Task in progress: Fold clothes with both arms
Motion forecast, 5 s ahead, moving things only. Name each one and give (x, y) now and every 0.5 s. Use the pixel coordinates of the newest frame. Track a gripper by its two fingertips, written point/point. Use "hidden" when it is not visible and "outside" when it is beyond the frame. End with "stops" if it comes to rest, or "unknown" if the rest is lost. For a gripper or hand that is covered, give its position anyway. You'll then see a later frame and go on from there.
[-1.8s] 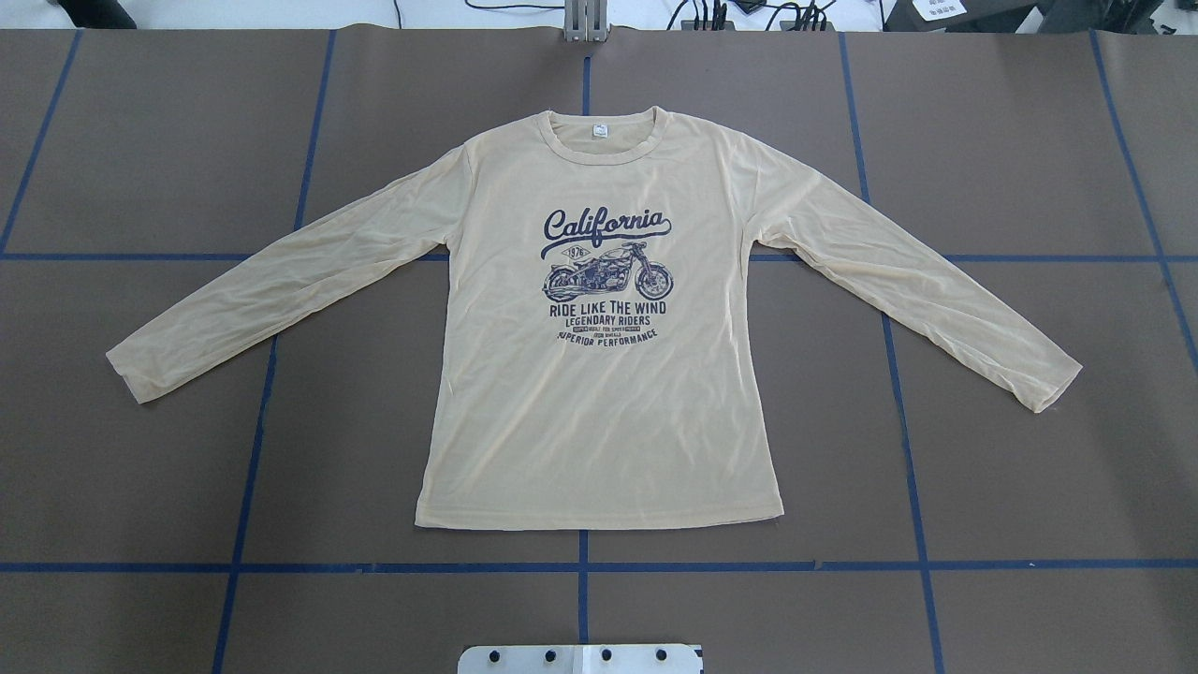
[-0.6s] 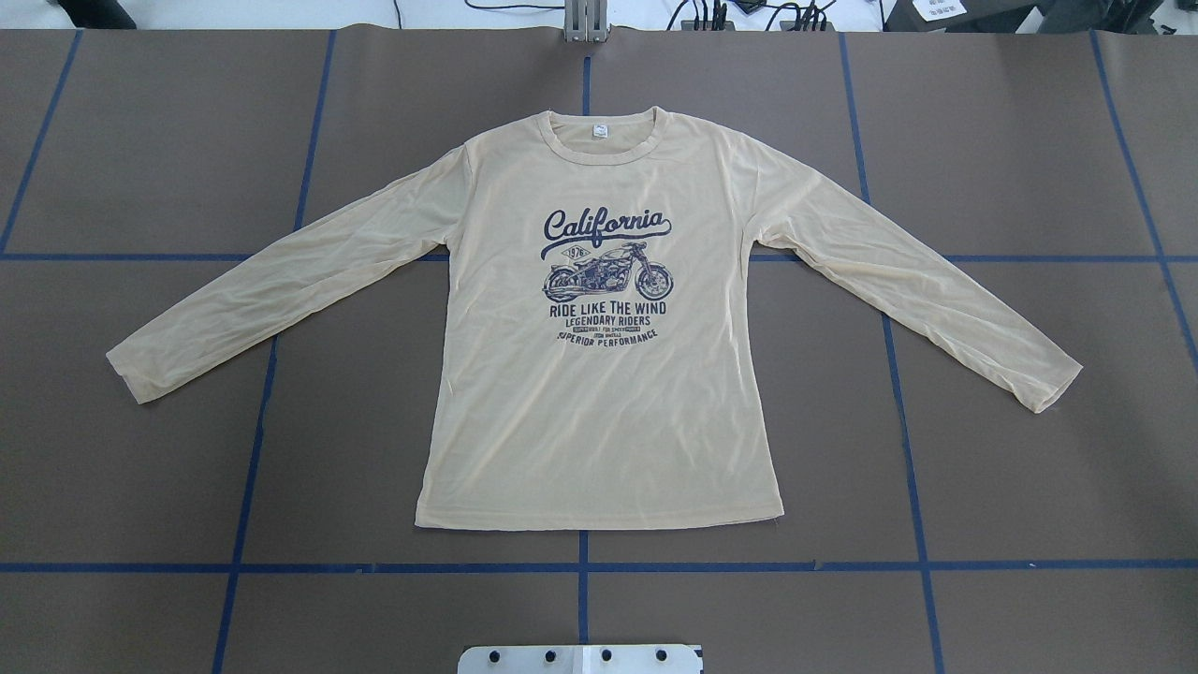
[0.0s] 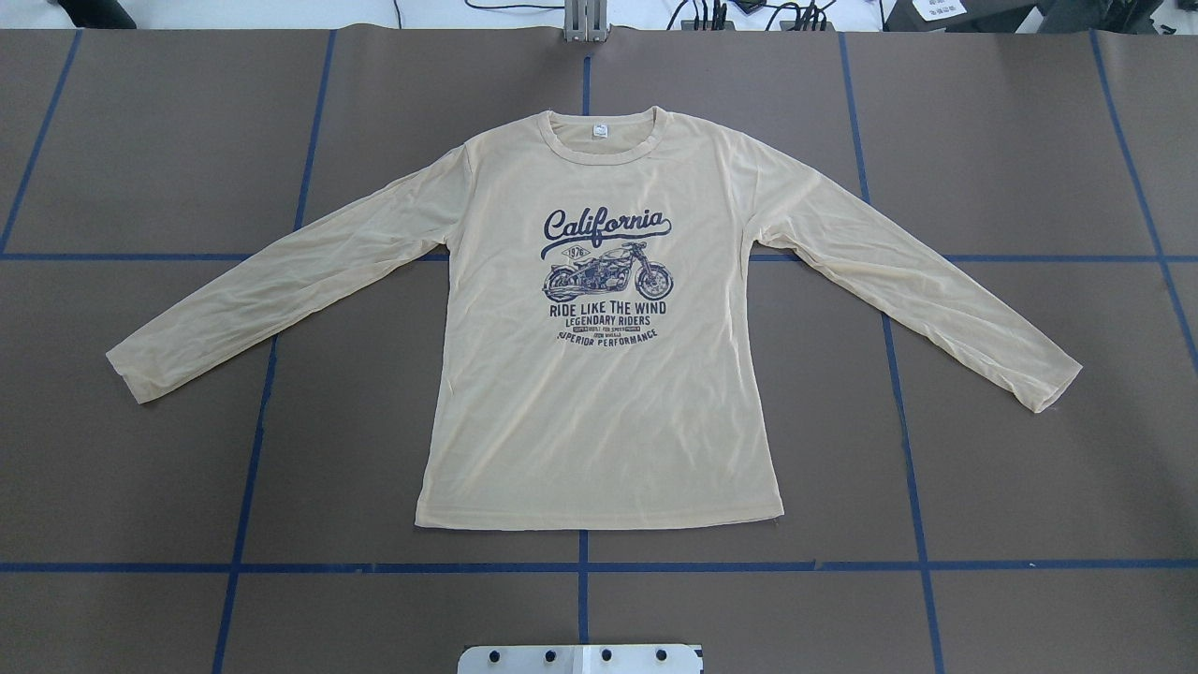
robot's right gripper: outside (1175, 255)/outside (1114, 331)/(1182, 333) (1062, 357)/(1125, 358) (1047, 363)/(1103, 362) (1043, 359)/(1085, 359) (1058, 358)/(1064, 358) (1059, 357)/(1061, 357) (1030, 331)/(1033, 331) (945, 243)/(947, 243) (802, 154)/(804, 154)

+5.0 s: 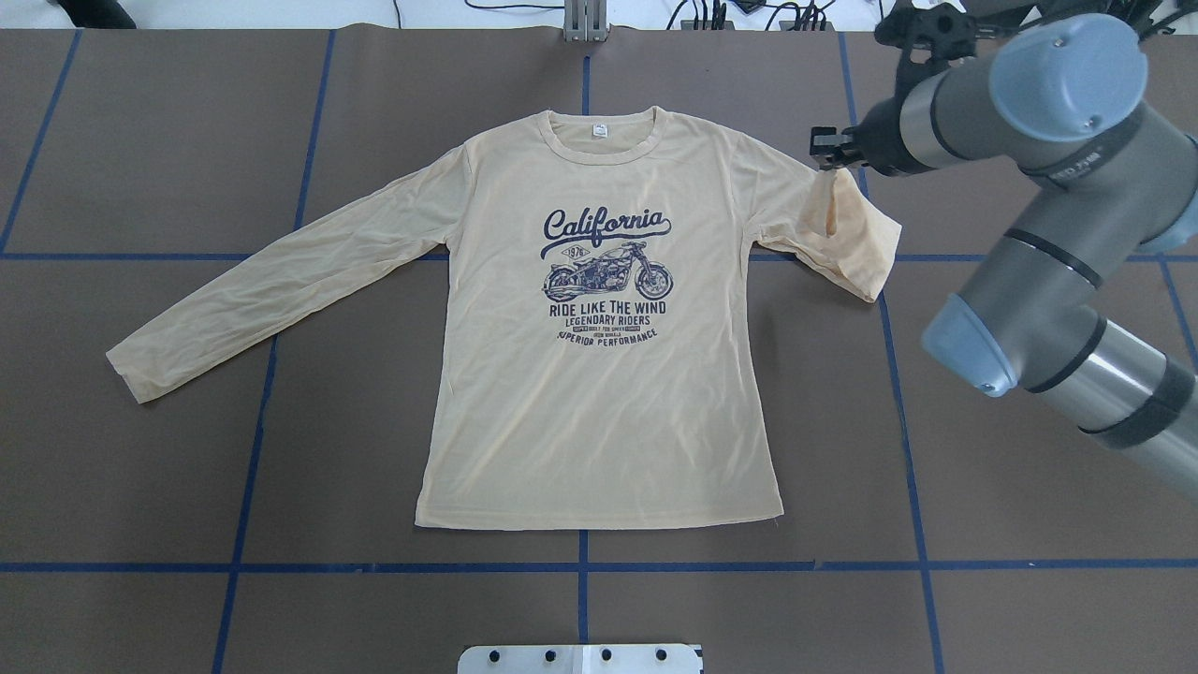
cream long-sleeve shirt: (578, 311) (563, 314) (558, 317) stops
robot's left gripper: outside outside outside outside outside outside outside/(34, 192) (21, 261)/(88, 276) (40, 334)/(104, 340) (86, 344)/(137, 345) (125, 331)/(165, 332)
robot's right gripper: (805, 155)/(807, 155) (629, 109)/(631, 110) (507, 124)/(509, 124) (462, 162)/(464, 162) (434, 155)/(455, 160) (409, 138)/(469, 152) (475, 114)/(551, 127) (691, 132)/(768, 130) (935, 165)/(1014, 150) (1083, 183)/(1161, 165) (1092, 184)/(1171, 165)

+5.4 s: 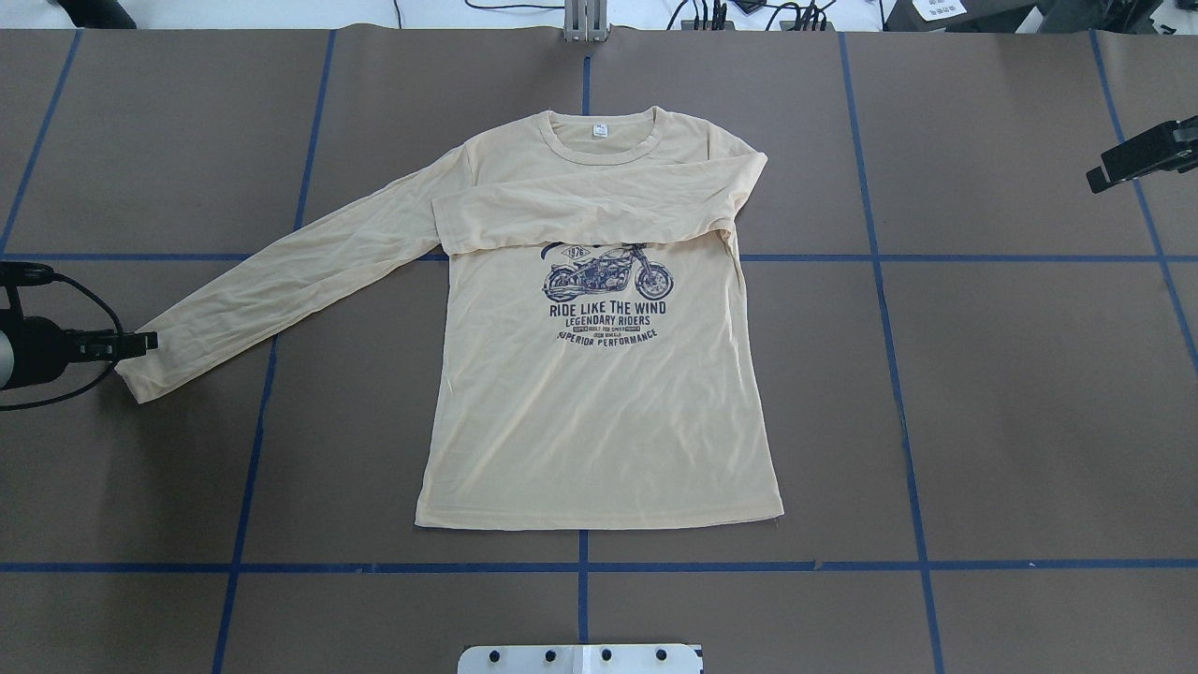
cream long-sleeve shirt: (552, 320) (552, 320) (552, 320) (552, 320) (552, 320) (552, 320) (554, 320) (562, 319) (577, 319) (587, 320) (594, 321)
robot's left gripper: (116, 338)/(157, 341) (99, 346)/(140, 350) (109, 347)/(141, 350) (110, 348)/(142, 351) (113, 350)/(137, 352) (121, 352)/(125, 353) (135, 354)/(137, 354) (190, 304)/(192, 304) (324, 215)/(326, 215) (482, 142)/(484, 142) (606, 84)/(608, 83)

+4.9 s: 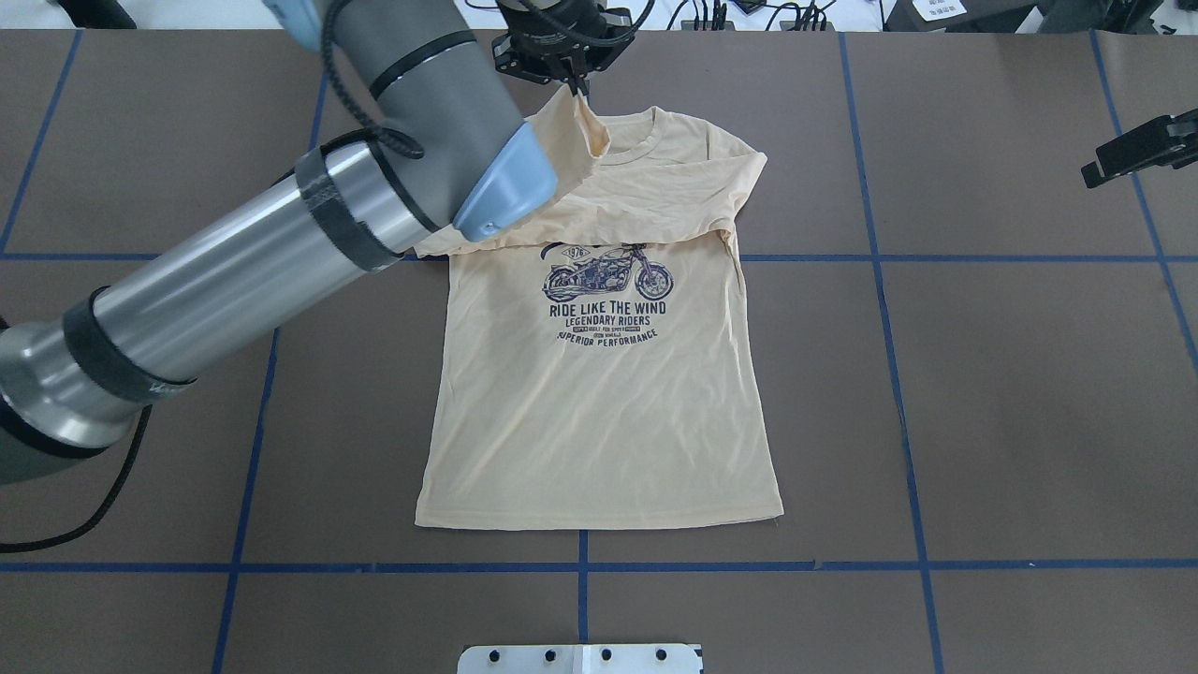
robot's left gripper: (577, 91)/(579, 90) (649, 116)/(652, 116) (705, 152)/(707, 151) (729, 152)/(742, 144) (716, 166)/(773, 135) (643, 221)/(714, 200) (466, 287)/(540, 281) (368, 357)/(441, 354) (367, 422)/(436, 420) (392, 482)/(457, 478) (402, 500)/(456, 497)
robot's right gripper: (1088, 178)/(1167, 160) (1087, 178)/(1166, 160) (1087, 178)/(1166, 160) (1087, 177)/(1166, 159) (1086, 176)/(1165, 159) (1048, 177)/(1126, 169) (981, 237)/(1055, 235) (891, 364)/(967, 361) (842, 426)/(918, 423) (835, 431)/(911, 429) (833, 432)/(908, 429)

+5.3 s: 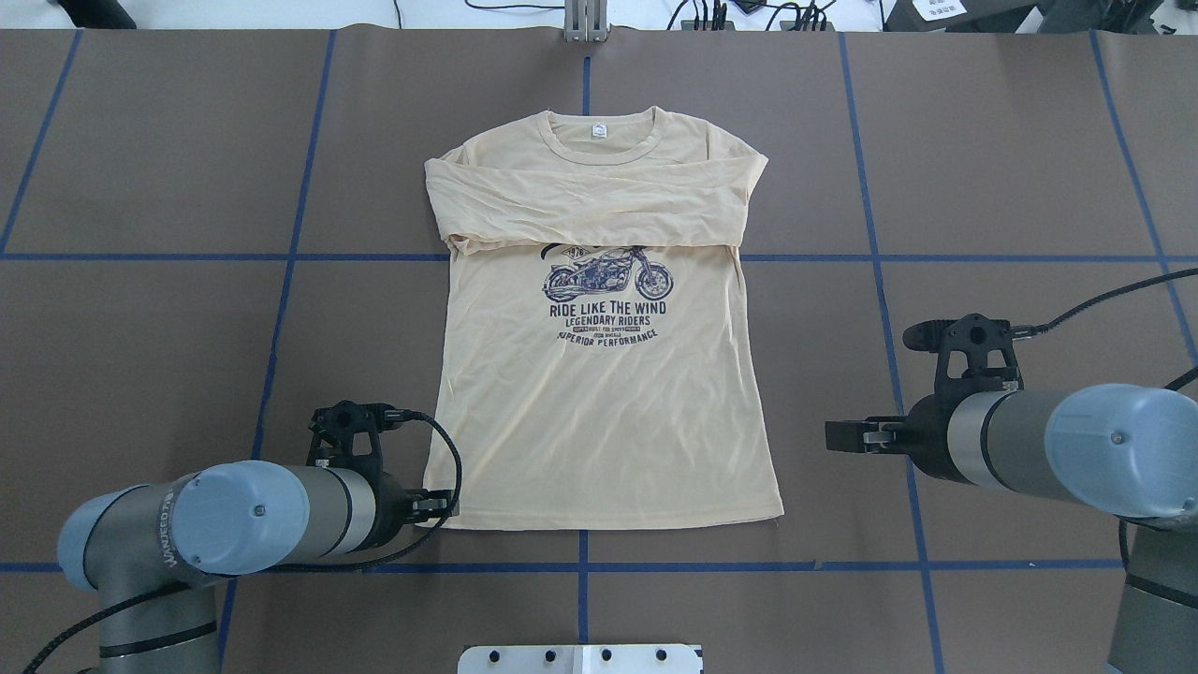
robot's left gripper: (406, 505)/(455, 502) (413, 509)/(451, 507) (422, 509)/(444, 508) (431, 508)/(432, 508) (436, 508)/(437, 508) stops
robot's right gripper: (832, 432)/(908, 429) (832, 433)/(907, 430) (832, 433)/(907, 430) (831, 434)/(906, 431) (799, 463)/(874, 465) (745, 501)/(816, 503) (738, 507)/(791, 508) (747, 508)/(797, 509) (750, 509)/(790, 508) (756, 507)/(775, 507) (763, 500)/(764, 500)

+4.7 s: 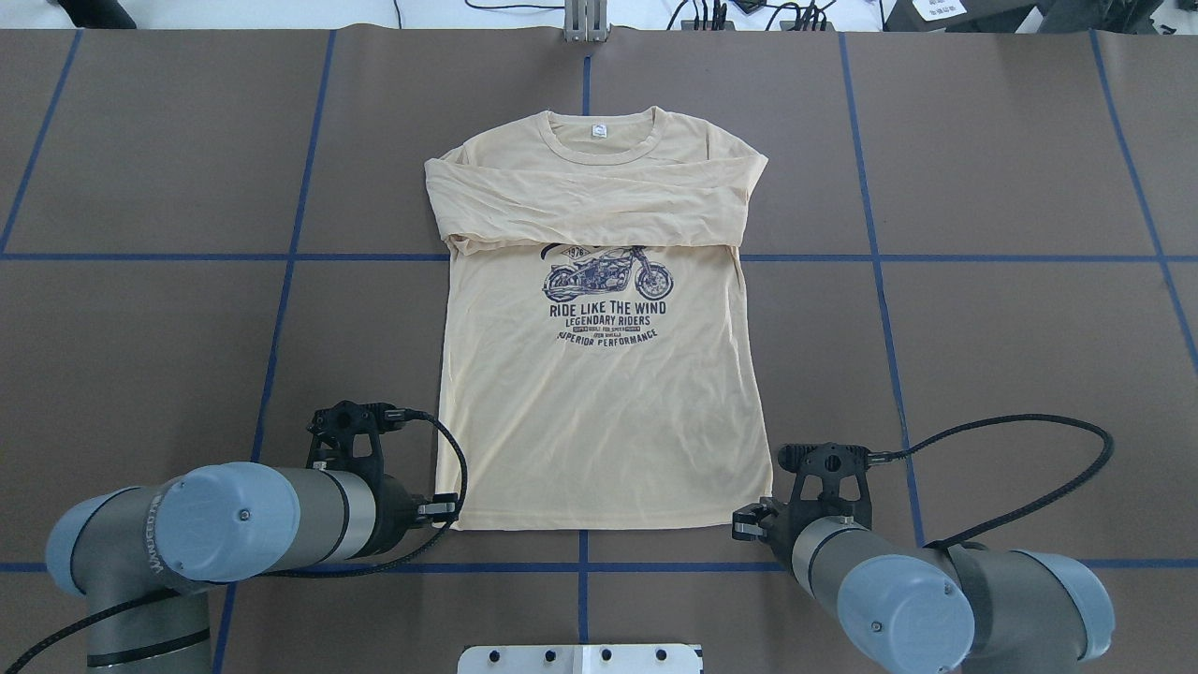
cream long-sleeve shirt: (599, 326) (598, 333) (596, 395) (594, 414) (591, 373) (590, 346) (590, 323) stops
robot's left gripper: (442, 509)/(442, 509) (447, 512)/(448, 512) (408, 567)/(409, 567) (396, 582)/(396, 582) (443, 437)/(444, 437) (413, 324)/(414, 324) (417, 267)/(418, 267) (432, 240)/(432, 240) (433, 243)/(434, 242) (422, 233)/(443, 232) (362, 260)/(429, 263)
robot's right gripper: (761, 505)/(768, 505) (762, 494)/(763, 494) (802, 565)/(804, 565) (810, 553)/(812, 554) (757, 405)/(758, 405) (763, 303)/(765, 303) (756, 246)/(757, 247) (736, 224)/(737, 224) (742, 229)/(743, 229) (741, 208)/(761, 210) (728, 203)/(795, 205)

